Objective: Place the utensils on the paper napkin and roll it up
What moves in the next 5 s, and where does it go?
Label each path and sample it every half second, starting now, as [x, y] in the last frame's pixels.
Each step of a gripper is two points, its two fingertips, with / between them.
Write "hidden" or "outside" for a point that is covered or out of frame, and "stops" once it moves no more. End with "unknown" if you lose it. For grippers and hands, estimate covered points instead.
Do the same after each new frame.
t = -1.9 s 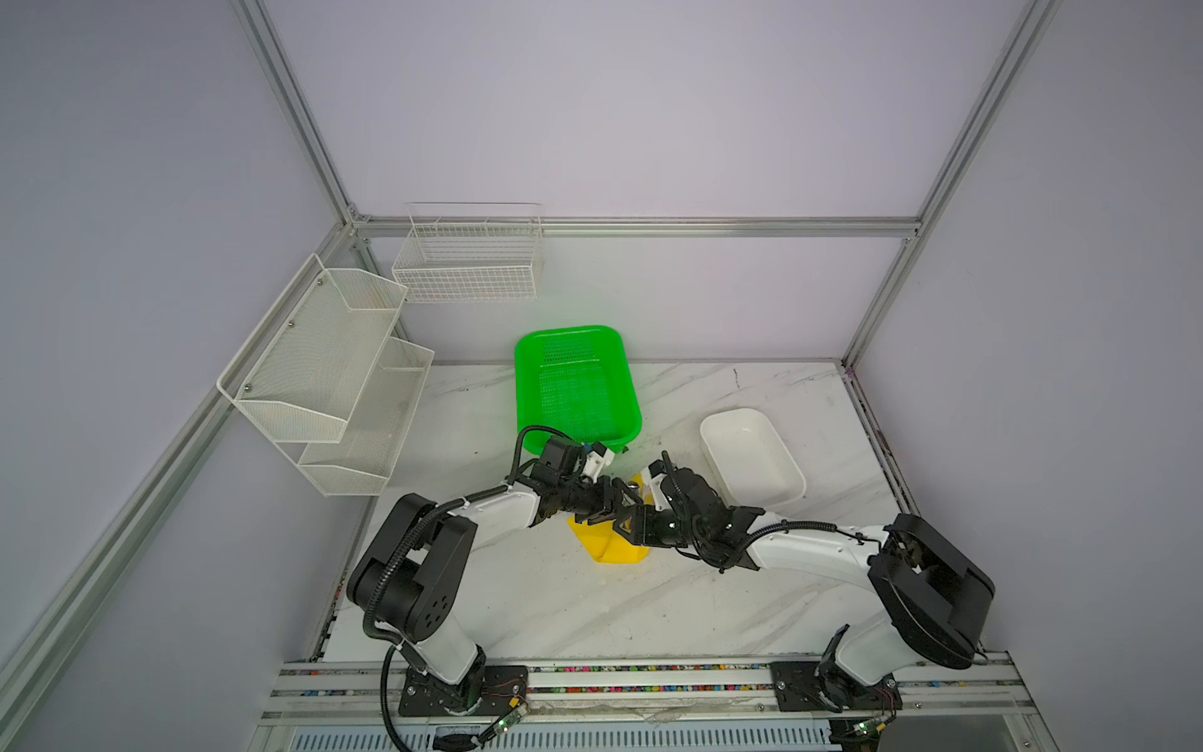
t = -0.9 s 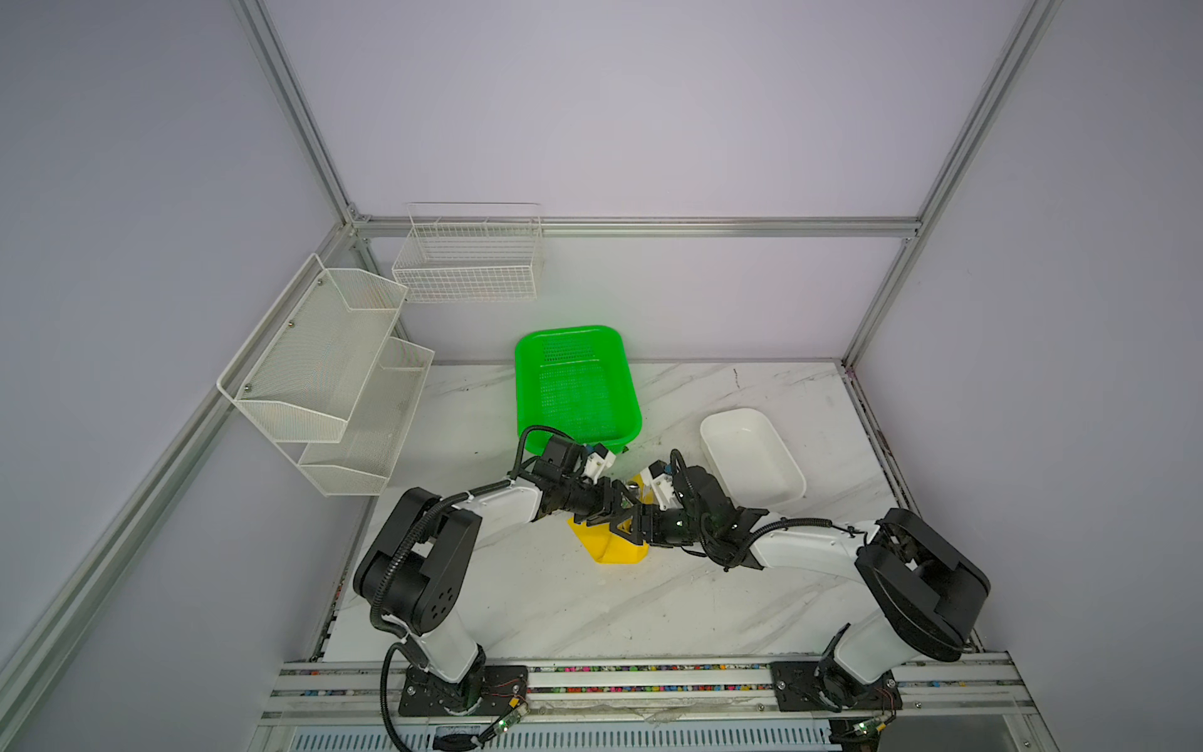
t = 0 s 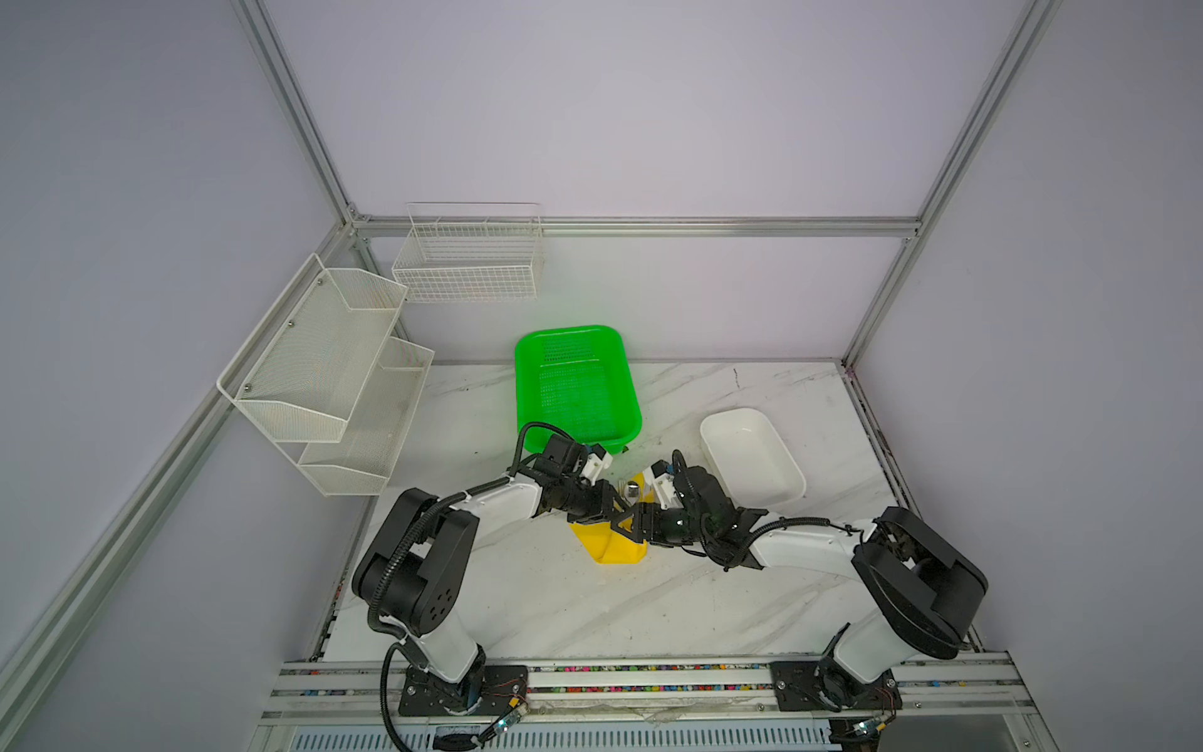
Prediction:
robot's right gripper: [613, 523]/[632, 527] [612, 517]/[630, 522] [610, 517]/[627, 522] [609, 519]/[626, 524] [612, 521]/[630, 526] [636, 520]/[653, 523] [640, 537]/[657, 537] [636, 547]/[649, 543] [642, 548]/[644, 547] [641, 554]/[647, 552] [652, 513]/[670, 514]

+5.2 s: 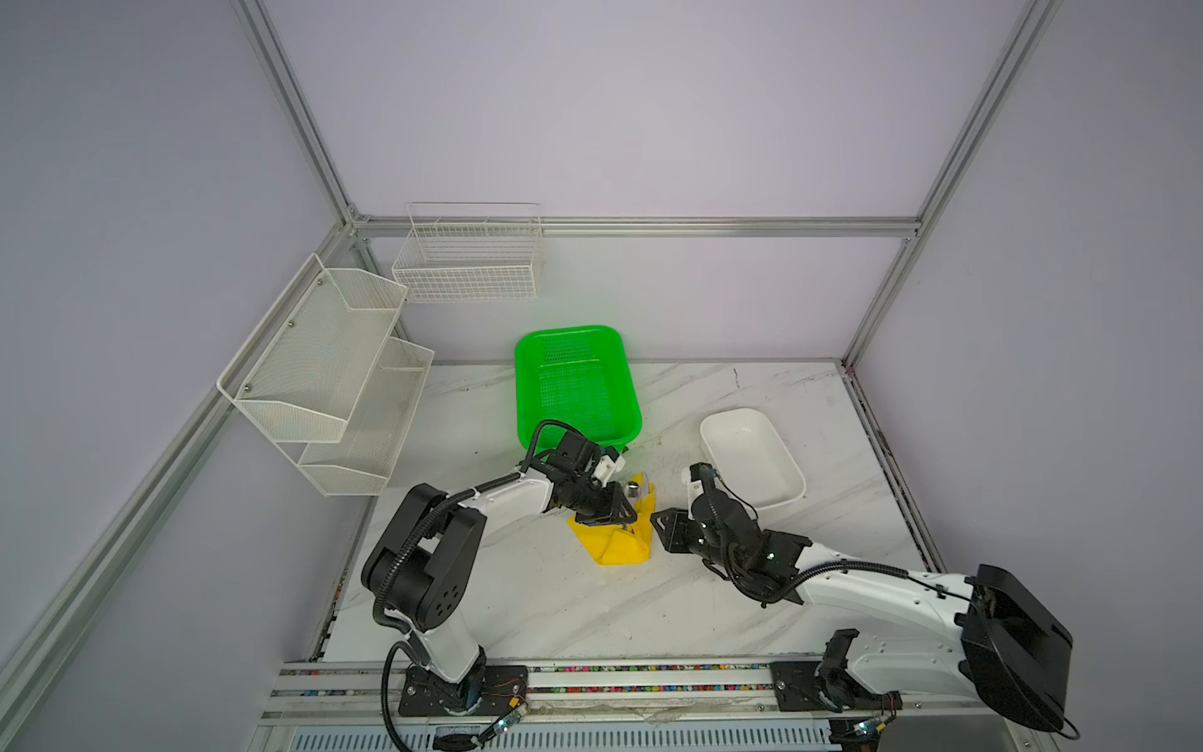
robot's left gripper: [631, 520]/[636, 518] [628, 520]/[634, 519] [618, 518]/[635, 515] [619, 521]/[629, 519] [620, 522]/[623, 521] [618, 525]/[621, 525] stops
robot's right gripper: [652, 517]/[661, 517] [635, 533]/[641, 534] [623, 544]/[627, 544] [621, 544]/[626, 544] [651, 514]/[657, 516] [653, 529]/[656, 530] [630, 545]/[632, 546] [629, 555]/[632, 556] [638, 548]/[640, 548] [637, 557]/[639, 558] [661, 536]/[663, 537]

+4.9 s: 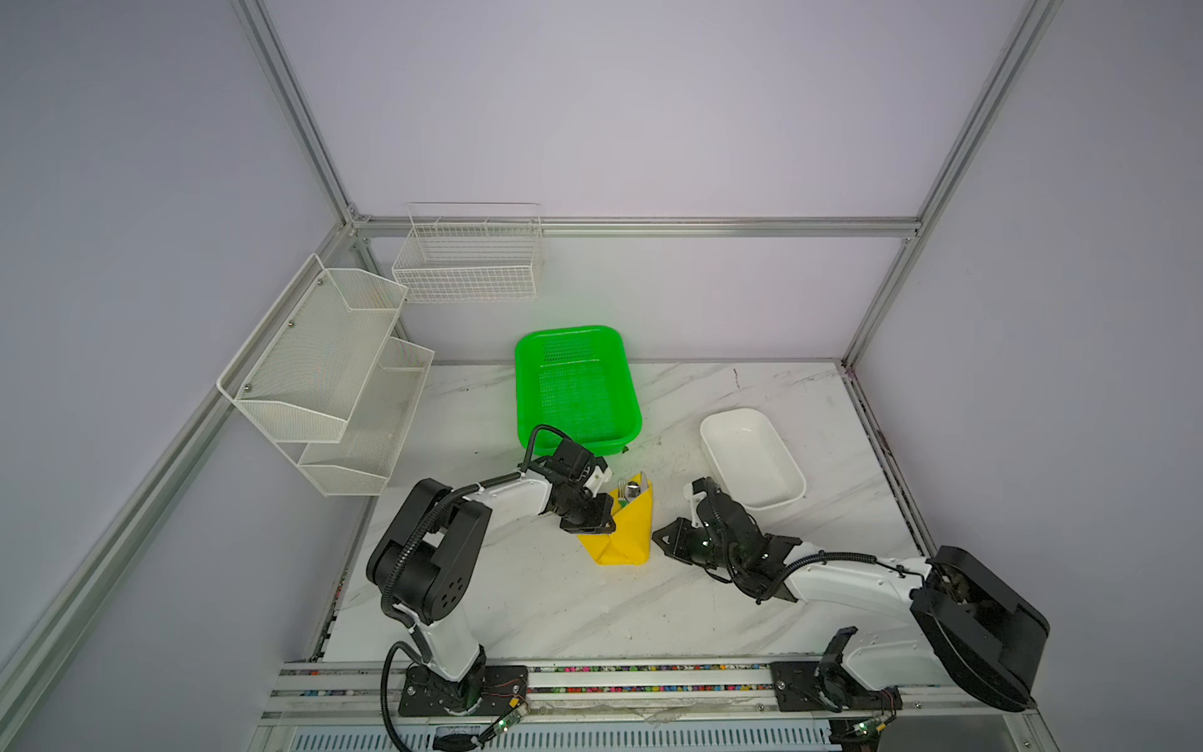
robot's left gripper: [613, 529]/[615, 529] [611, 531]/[612, 531] [611, 531]/[612, 530] [611, 529]/[613, 529] [576, 510]/[598, 508] [561, 524]/[582, 519] [580, 525]/[598, 519] [592, 531]/[605, 525] [594, 528]/[596, 527] [609, 520]/[610, 520] [631, 523]/[632, 522]
robot's right gripper: [653, 536]/[656, 537] [661, 541]/[663, 543] [628, 541]/[631, 542] stops

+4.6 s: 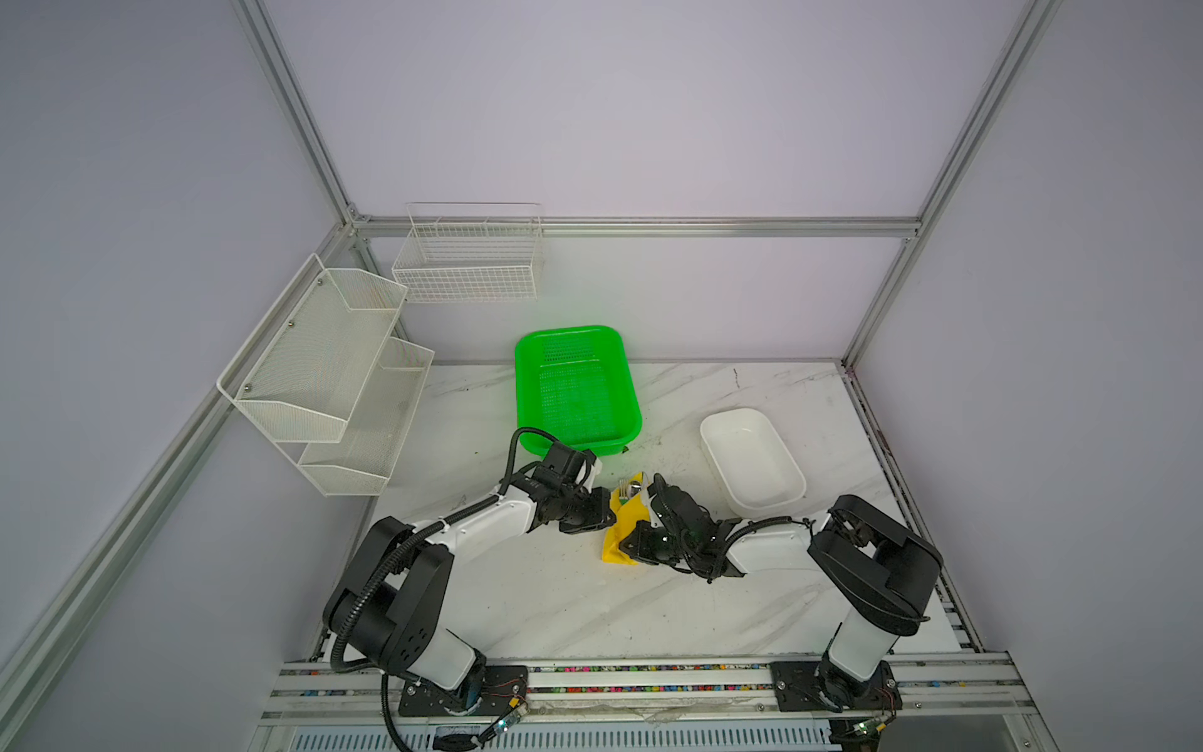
yellow paper napkin: [626, 523] [628, 521] [632, 521] [635, 520] [639, 519] [642, 519] [643, 518] [646, 519] stops
robot's left gripper: [614, 520]/[615, 520] [635, 524]/[636, 523] [635, 530]/[636, 529] [645, 521]/[647, 520] [650, 520]/[651, 520] [652, 520]/[654, 519] [653, 520]/[654, 520] [657, 517]/[658, 516] [648, 503]/[667, 497] [625, 502]/[645, 495] [629, 519]/[646, 515]
robot's right gripper: [621, 545]/[624, 546] [623, 544]/[625, 545] [635, 542]/[638, 544] [635, 546]/[638, 547] [639, 545]/[643, 547] [637, 530]/[668, 542] [632, 533]/[658, 540] [641, 536]/[654, 540] [648, 541]/[654, 544] stops

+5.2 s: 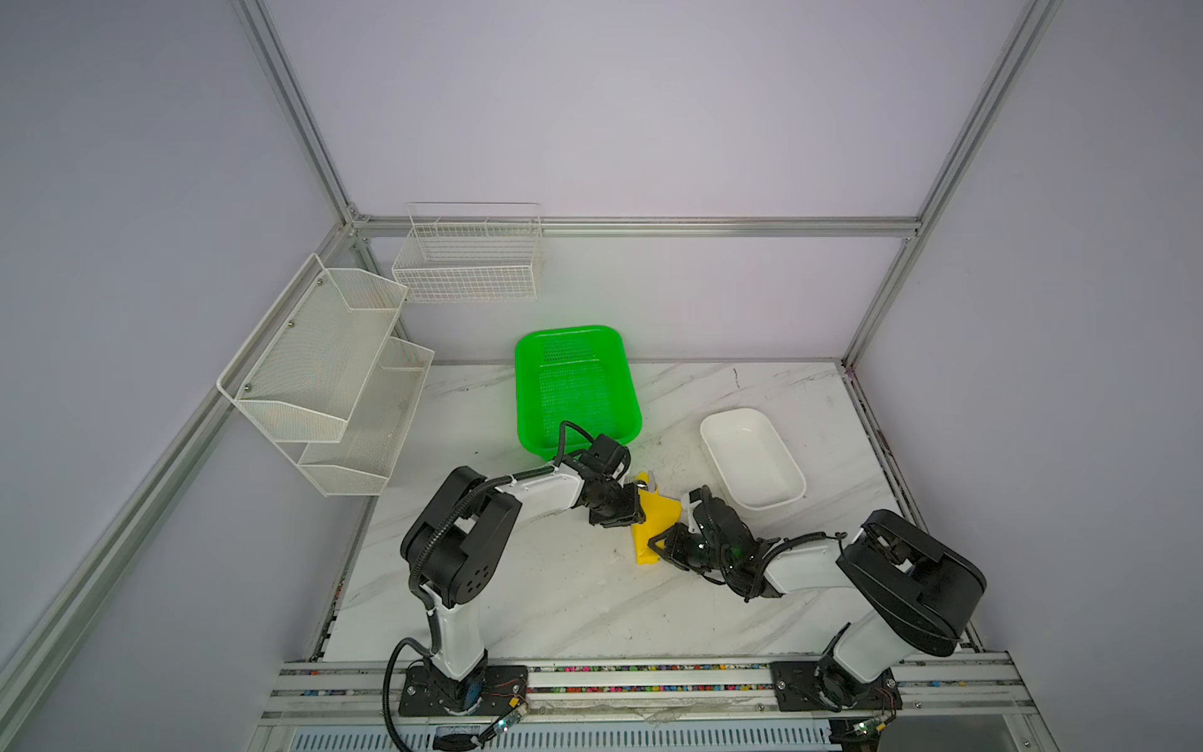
robot's left gripper: [632, 523]/[645, 520] [635, 524]/[646, 522] [635, 524]/[645, 522] [633, 523]/[645, 521] [622, 525]/[635, 521] [629, 526]/[641, 523] [634, 530]/[641, 528] [638, 531]/[642, 529] [638, 531]/[642, 529] [625, 516]/[639, 512] [602, 491]/[626, 487]
robot's right gripper: [650, 544]/[655, 547] [657, 523]/[673, 534] [648, 516]/[662, 525] [650, 523]/[655, 525] [653, 526]/[657, 528] [652, 526]/[656, 528] [652, 527]/[656, 529] [648, 525]/[656, 529] [648, 526]/[655, 529] [652, 521]/[654, 521] [654, 511]/[656, 511]

